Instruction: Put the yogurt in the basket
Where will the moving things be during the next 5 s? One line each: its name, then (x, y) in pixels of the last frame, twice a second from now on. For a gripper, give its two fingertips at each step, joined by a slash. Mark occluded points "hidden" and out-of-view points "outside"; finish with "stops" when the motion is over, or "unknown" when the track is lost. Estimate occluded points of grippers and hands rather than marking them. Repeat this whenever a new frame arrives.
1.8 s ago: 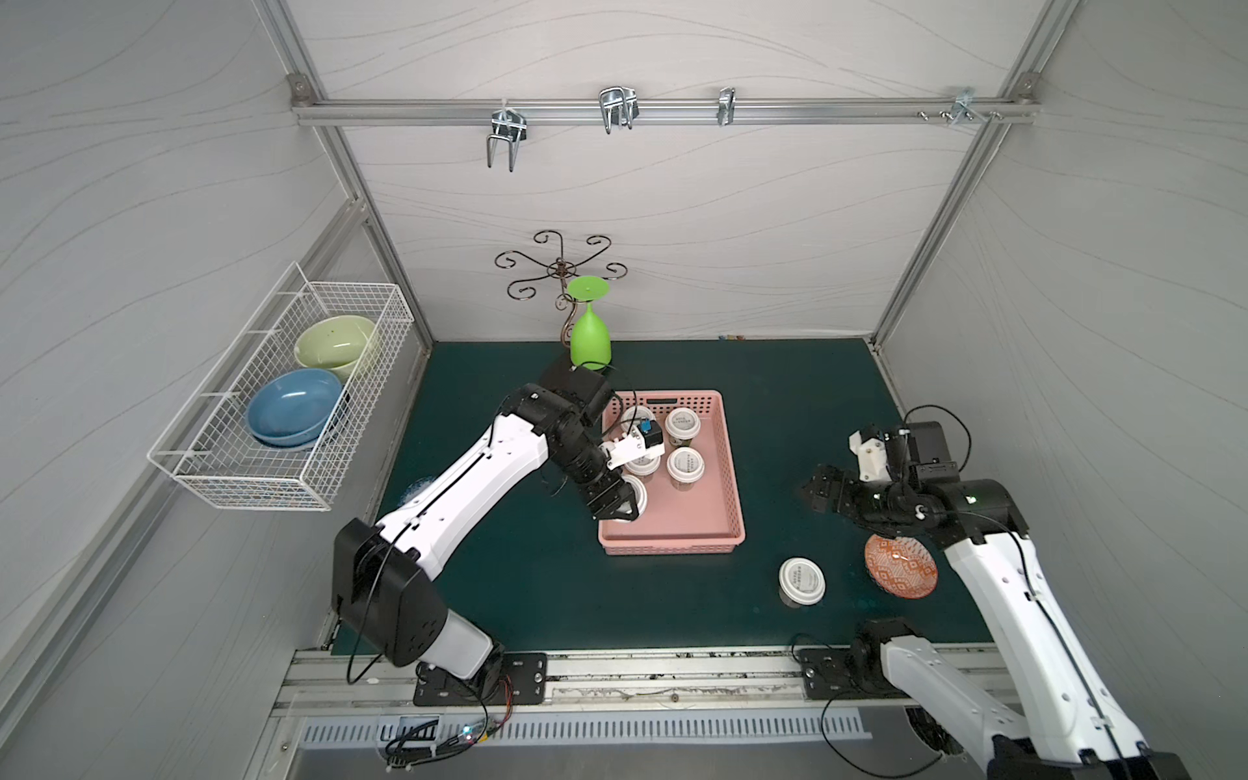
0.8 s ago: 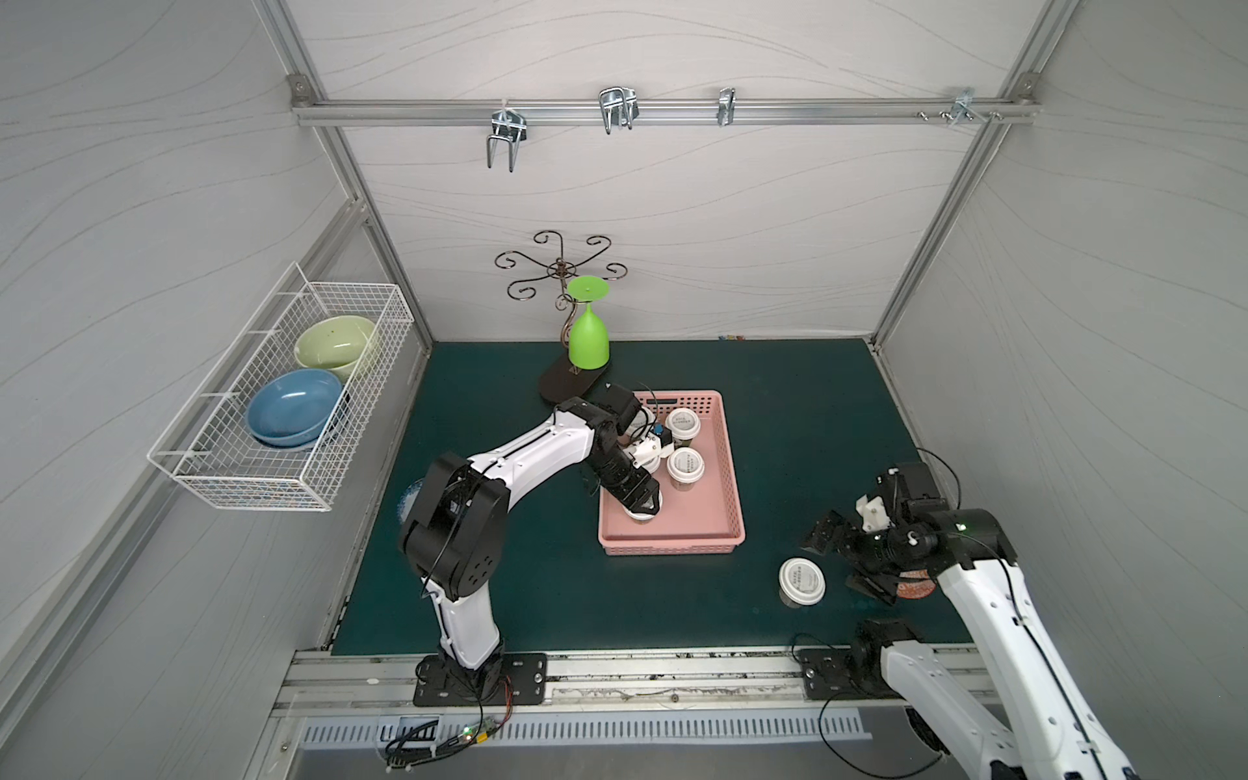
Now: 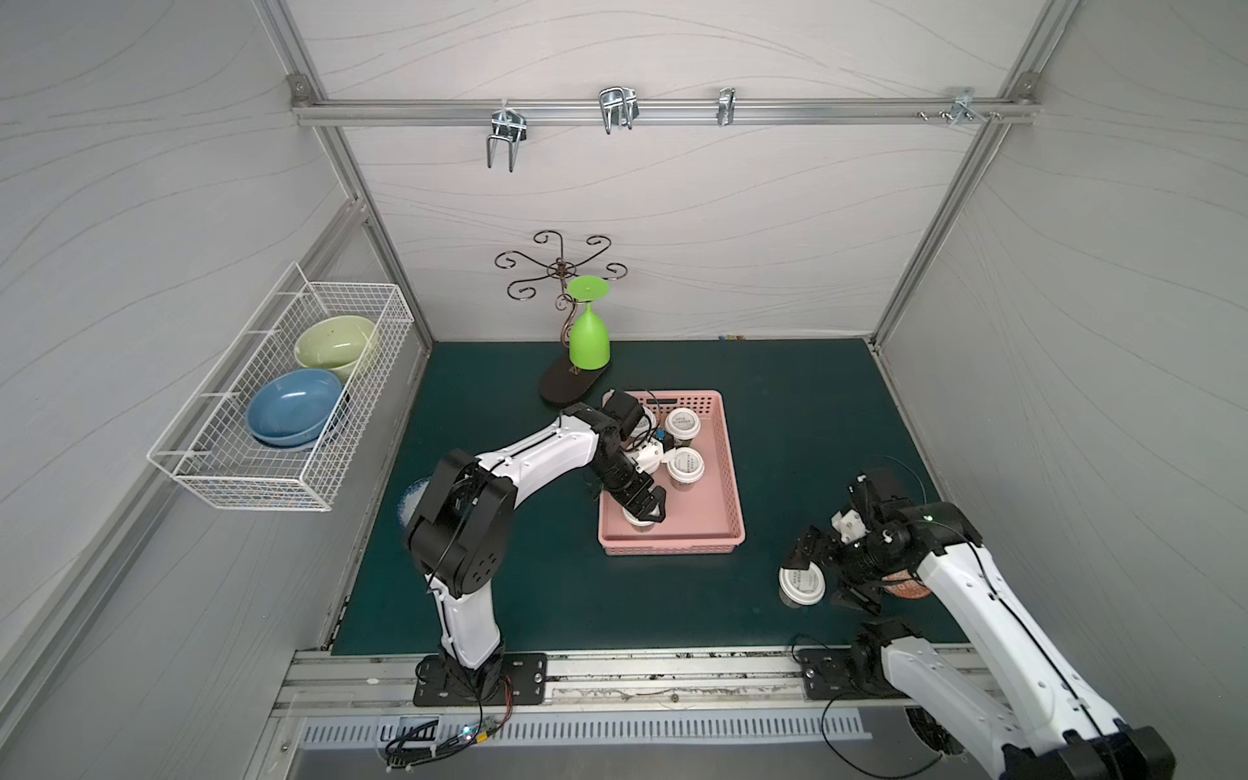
white yogurt cup: (799, 583) (799, 583) (799, 583) (799, 583) (798, 577) (797, 552) (789, 541) (764, 524) (752, 470) (743, 408) hidden
white round yogurt lid: (801, 579) (801, 579) (801, 579) (801, 579) (799, 573) (799, 548) (791, 538) (771, 528) (752, 473) (733, 406) hidden
robot's left gripper: (634, 496)/(662, 519) (619, 464)/(652, 496) (572, 451)/(613, 468) (550, 449)/(592, 458) (539, 446)/(581, 451) (532, 445)/(574, 448) stops
robot's right gripper: (784, 566)/(831, 601) (778, 575)/(829, 604) (783, 579)/(827, 602) (781, 582)/(821, 602) (783, 582)/(818, 600) (782, 550)/(817, 564) (778, 541)/(813, 553) (766, 513)/(801, 522) (758, 511)/(804, 521) (741, 431)/(788, 441) (746, 366)/(785, 384)

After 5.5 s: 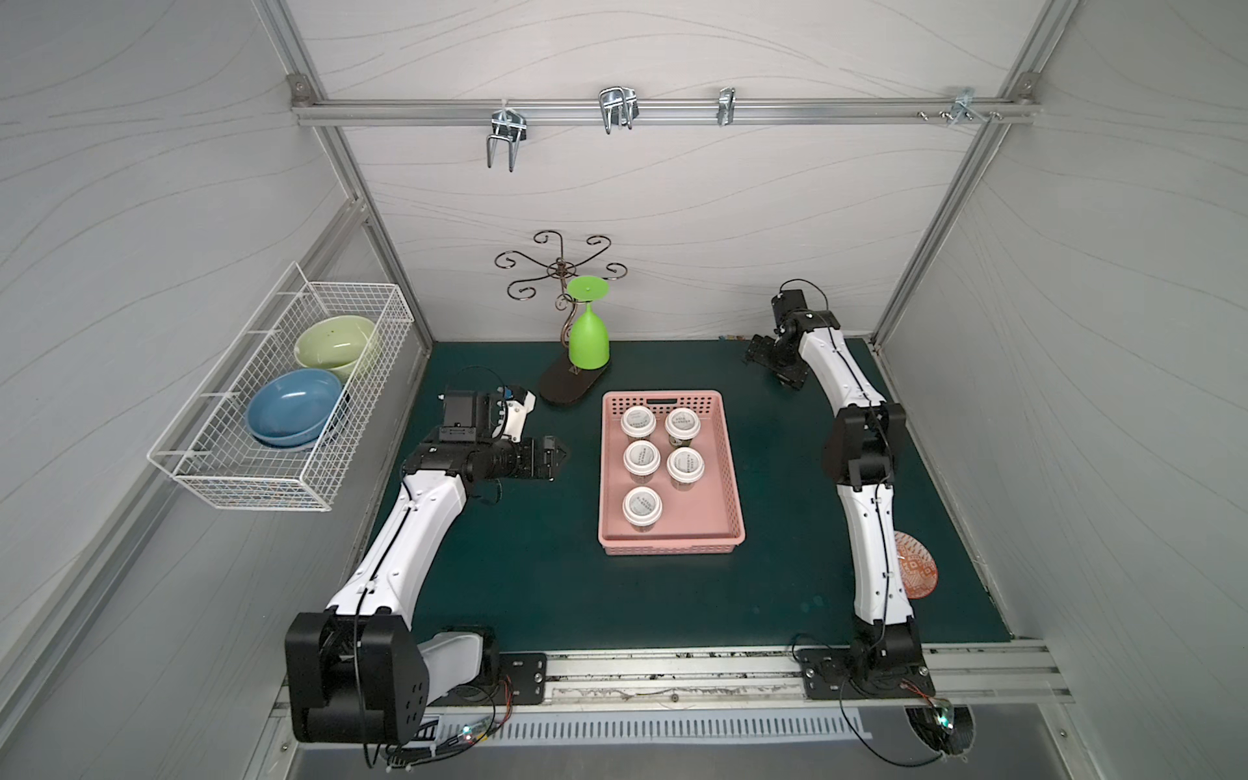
white yogurt cup: hidden (815, 369) (817, 374) (821, 374) (823, 375) (816, 370) (766, 355) (700, 398) (666, 443) (662, 455) (660, 461)
white round yogurt lid: hidden (817, 357) hidden hidden hidden hidden (767, 340) (698, 384) (659, 431) (654, 444) (653, 451)
robot's left gripper: (525, 452)/(567, 454) (527, 456)/(568, 456) (529, 460)/(569, 459) (529, 461)/(569, 460) (529, 461)/(569, 460) (525, 441)/(567, 440) (535, 393)/(578, 395) (602, 412)/(633, 419) (630, 432)/(658, 440) (641, 449)/(665, 457) (642, 456)/(662, 461)
robot's right gripper: (749, 362)/(785, 382) (785, 338)/(827, 347) (798, 378)/(838, 385) (808, 376)/(844, 387) (814, 376)/(834, 384) (805, 375)/(825, 384) (735, 365)/(755, 369) (686, 424)/(700, 410) (656, 478)/(663, 453) (651, 486)/(657, 459) (648, 491)/(654, 461)

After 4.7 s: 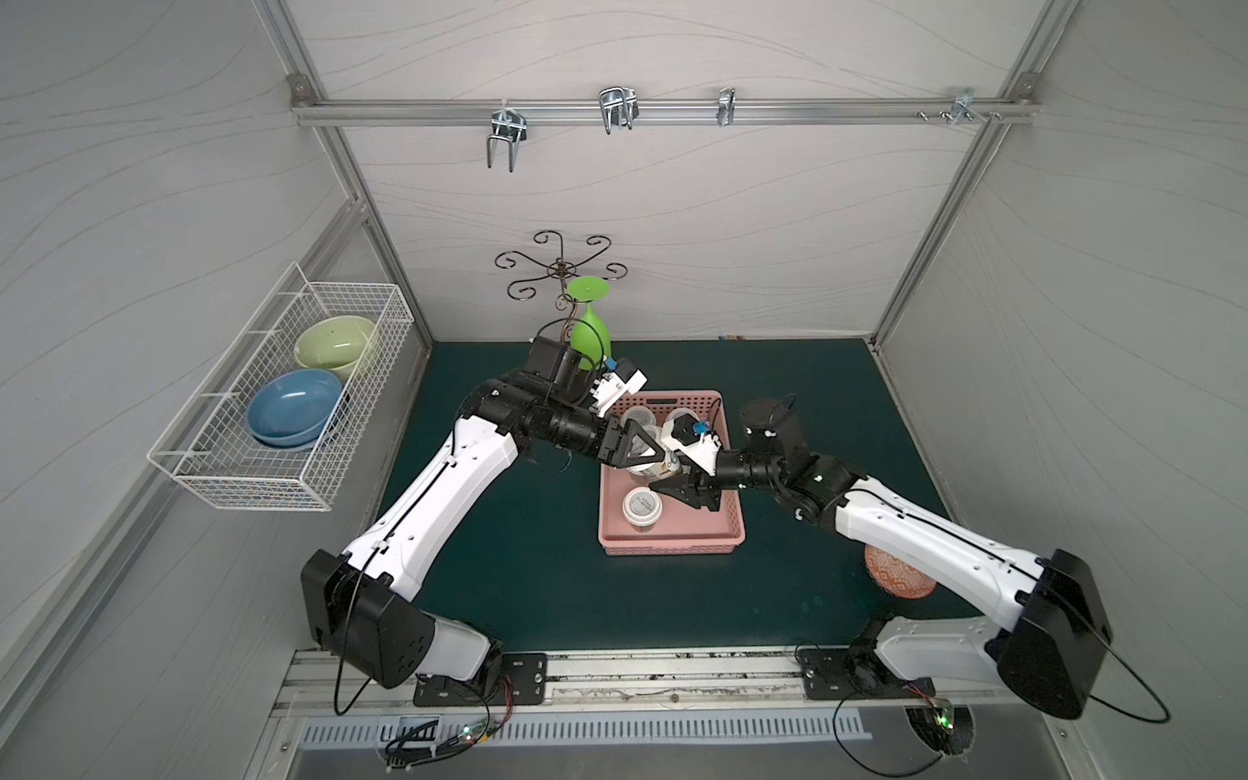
white yogurt cup: (661, 456) (659, 464) (663, 479) (672, 490) (686, 493) (688, 499) (688, 508) stops
white round yogurt lid: (653, 447) (653, 454) (661, 468) (673, 480) (688, 487) hidden hidden (702, 532) stops
robot's left gripper: (644, 451)/(664, 457) (642, 460)/(662, 465) (640, 459)/(661, 466) (667, 491)/(688, 515) (682, 480)/(703, 506) (682, 492)/(703, 515) (680, 497)/(704, 521) (673, 485)/(706, 520) (646, 461)/(682, 493) (561, 450)/(604, 464) (530, 451)/(574, 455)
robot's right gripper: (650, 486)/(656, 460) (646, 499)/(657, 451) (696, 520)/(715, 463) (789, 486)/(841, 458) (792, 485)/(846, 466) (789, 487)/(841, 467) (786, 487)/(839, 467) (784, 484)/(836, 464) (749, 484)/(786, 459) (708, 525)/(717, 495) (700, 529)/(713, 504)

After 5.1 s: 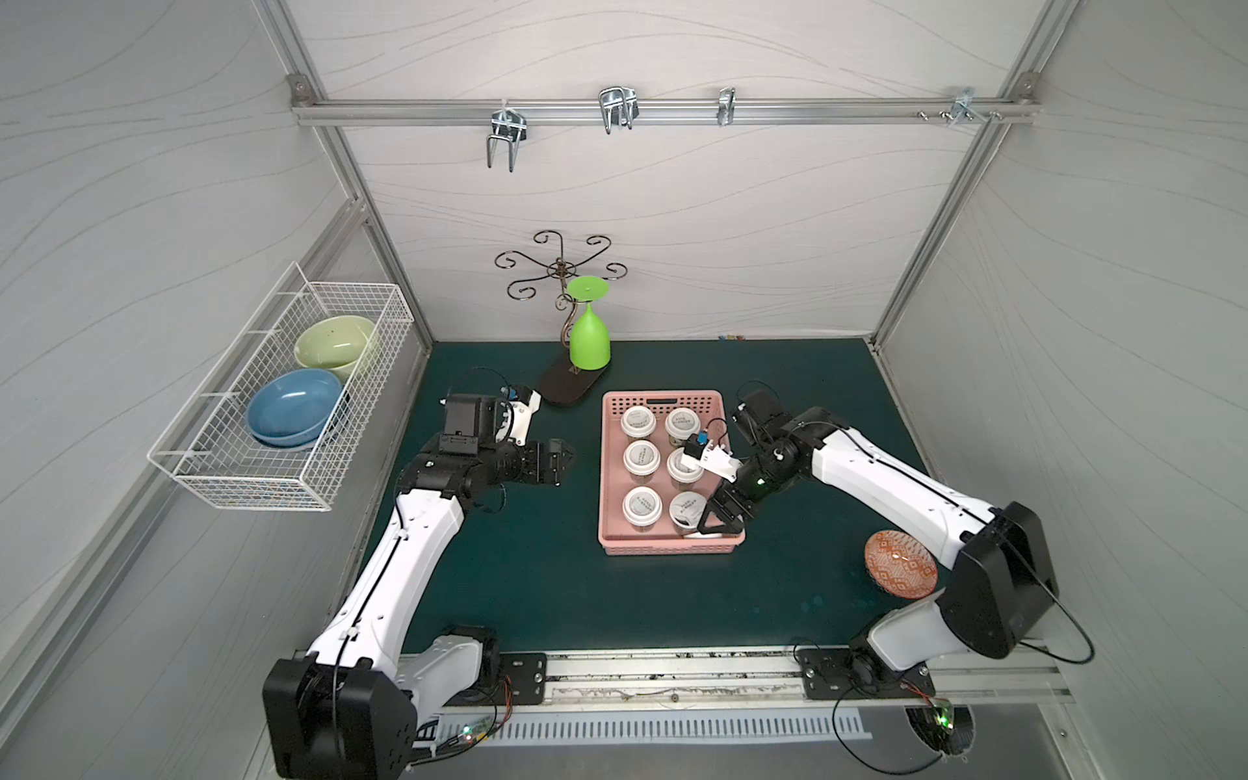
white round yogurt lid: (702, 532) (706, 532) (710, 532) (713, 529) (714, 527) (714, 526) (714, 526) (713, 526) (712, 526) (710, 525) (713, 505)
robot's right gripper: (700, 531)/(714, 506) (698, 543)/(714, 518) (695, 551)/(710, 529) (697, 546)/(703, 536) (704, 524)/(714, 506) (705, 528)/(712, 503) (709, 530)/(712, 502) (703, 531)/(705, 505) (701, 527)/(702, 516) (706, 514)/(706, 512) (722, 488)/(722, 486)

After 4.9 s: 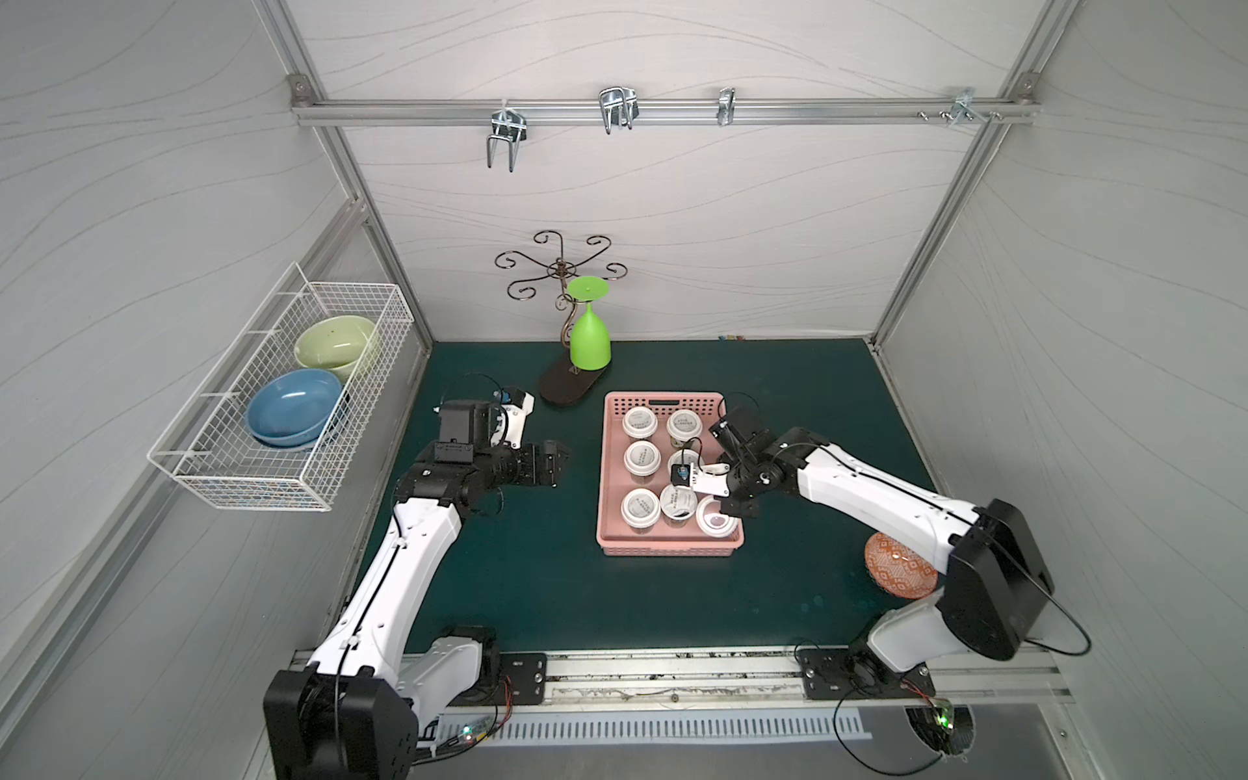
white round yogurt lid: (716, 517) (700, 458) (687, 401) (679, 353) (666, 335) (659, 336) (651, 338) (651, 339) (649, 346) (652, 393) (668, 468)
robot's left gripper: (527, 451)/(570, 454) (552, 409)/(589, 415) (619, 384)/(648, 405) (637, 342)/(660, 353) (638, 339)/(659, 345) (646, 338)/(663, 343) (650, 342)/(663, 346) (651, 343)/(662, 346) (651, 347)/(662, 350) (647, 392)/(662, 403) (658, 470)/(672, 495)
robot's right gripper: (717, 498)/(718, 495) (729, 433)/(730, 432) (695, 414)/(696, 416) (677, 361)/(676, 363) (663, 353)/(663, 355) (655, 355)/(654, 357) (650, 357)/(649, 359) (650, 358)/(649, 360) (658, 350)/(652, 369) (767, 354)/(762, 378) (769, 435)/(793, 454)

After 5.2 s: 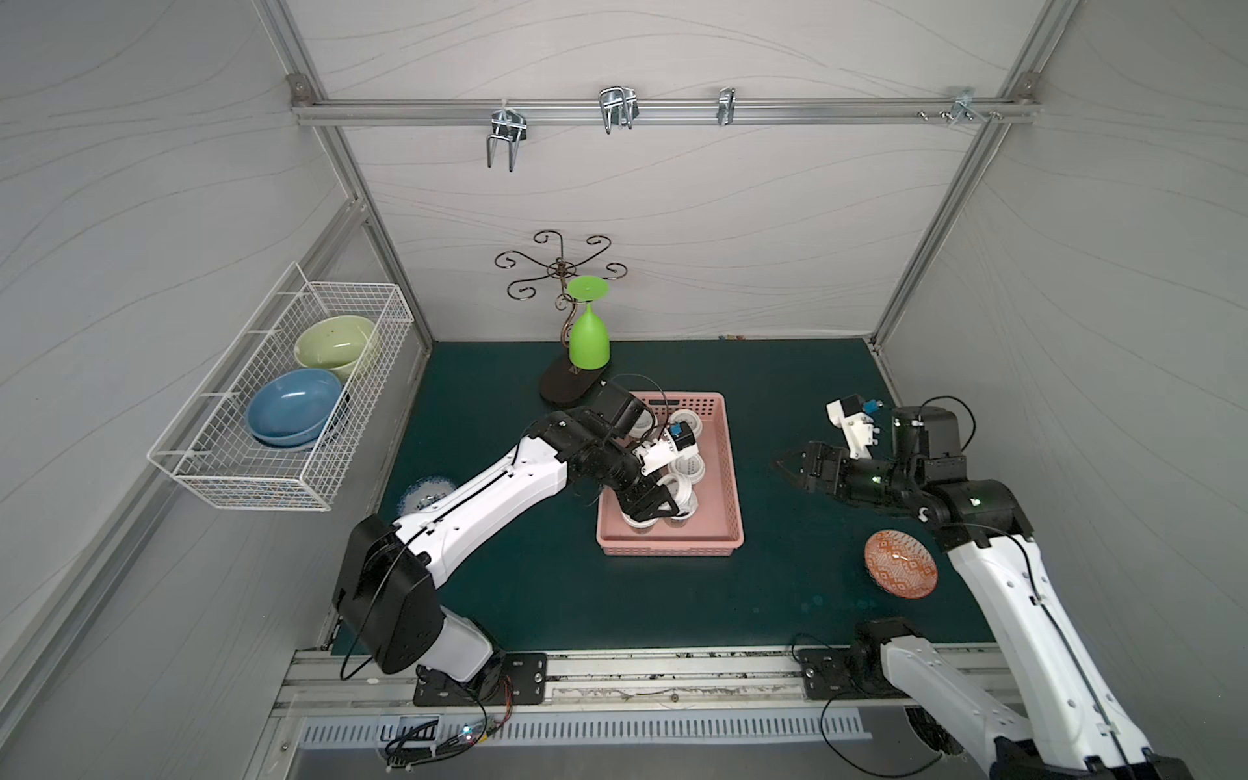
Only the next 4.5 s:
robot's left gripper: (662, 484)/(675, 512) (675, 494)/(685, 524) (677, 488)/(686, 518) (672, 487)/(681, 518) (670, 484)/(681, 520) (670, 481)/(683, 523) (645, 435)/(671, 476) (538, 433)/(583, 450) (496, 448)/(542, 450) (492, 450)/(537, 448)
robot's right gripper: (771, 463)/(803, 475) (749, 495)/(782, 502) (729, 503)/(760, 511) (739, 501)/(768, 513) (739, 501)/(768, 513) (737, 504)/(765, 515) (708, 514)/(733, 518) (712, 464)/(743, 467) (777, 422)/(822, 428) (798, 448)/(846, 449)

